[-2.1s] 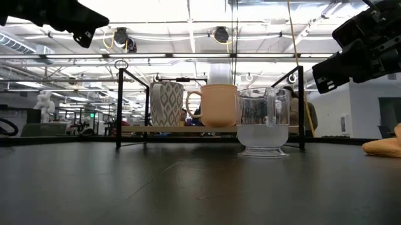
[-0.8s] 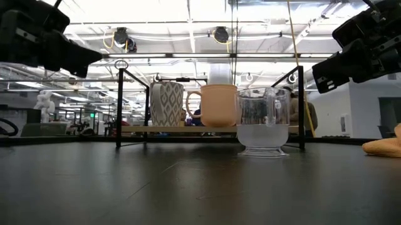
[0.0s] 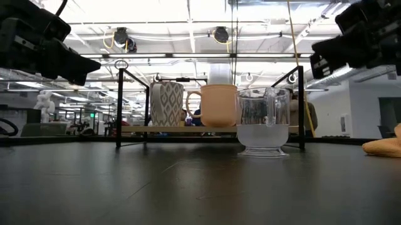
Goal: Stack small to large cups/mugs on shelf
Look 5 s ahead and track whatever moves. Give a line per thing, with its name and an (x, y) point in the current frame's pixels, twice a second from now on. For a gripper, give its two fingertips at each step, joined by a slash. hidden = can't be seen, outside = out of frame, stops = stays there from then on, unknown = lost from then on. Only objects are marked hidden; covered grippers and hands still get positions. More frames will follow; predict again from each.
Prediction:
right gripper: (316, 78)/(313, 47) (301, 67)/(298, 32) (286, 55)/(282, 16) (269, 47)/(260, 9) (263, 46)/(249, 14) (263, 47)/(251, 25) (255, 49)/(260, 45) (251, 50)/(267, 56) (253, 52)/(269, 56) (257, 57)/(268, 64) (260, 61)/(267, 73)

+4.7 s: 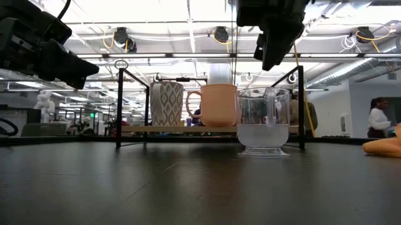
right gripper: (259, 60)/(266, 70) (261, 61)/(268, 74) (260, 61)/(267, 75) (259, 60)/(265, 75) (258, 59)/(264, 75) (258, 72)/(263, 90) (259, 86)/(262, 103) (258, 101)/(263, 114) (258, 112)/(263, 122) stops

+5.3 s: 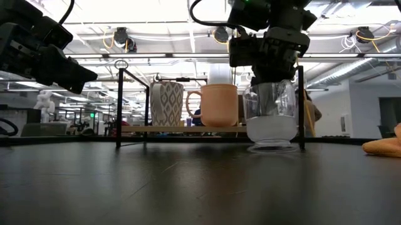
clear glass mug with frosted bottom: (270, 116) (273, 91) (273, 83) (267, 70) (262, 67) (261, 74) (259, 82) (257, 86) (257, 90) (261, 99) (262, 104)
right gripper: (260, 111)/(264, 119) (262, 83)/(266, 91) (261, 75)/(266, 82) (257, 64)/(261, 70) (254, 61)/(257, 67) (253, 72)/(256, 77) (253, 79)/(256, 82) (252, 83)/(254, 86) (252, 87)/(255, 89) (255, 95)/(258, 97) (256, 100)/(259, 103)

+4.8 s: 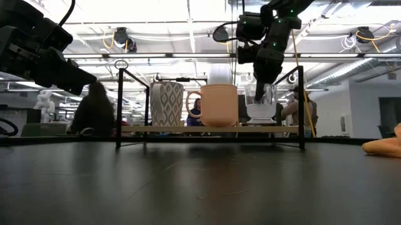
right gripper: (256, 99)/(258, 102) (257, 102)/(259, 104) (257, 103)/(259, 106) (256, 105)/(259, 108) (256, 105)/(259, 108) (257, 105)/(259, 108) (261, 107)/(263, 109) (259, 109)/(261, 111) (259, 109)/(261, 111) (257, 107)/(260, 109) (257, 106)/(259, 108)

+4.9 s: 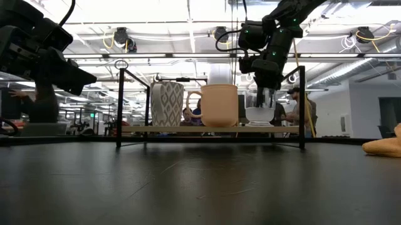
clear glass mug with frosted bottom: (261, 107) (263, 101) (266, 100) (266, 103) (268, 106) stops
right gripper: (256, 107)/(259, 109) (258, 101)/(261, 103) (261, 99)/(263, 102) (261, 102)/(263, 105) (262, 106)/(265, 109) stops

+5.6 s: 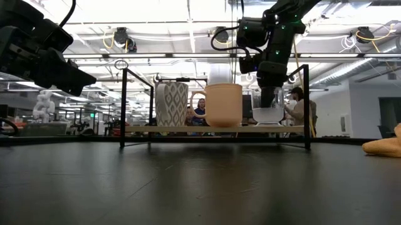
right gripper: (261, 106)/(263, 109) (260, 102)/(262, 105) (259, 95)/(262, 100) (259, 93)/(261, 98) (262, 76)/(263, 81) (272, 48)/(271, 51) (293, 42)/(283, 40) (313, 49)/(295, 41) (315, 54)/(300, 39) (317, 61)/(306, 40) (318, 70)/(309, 48)

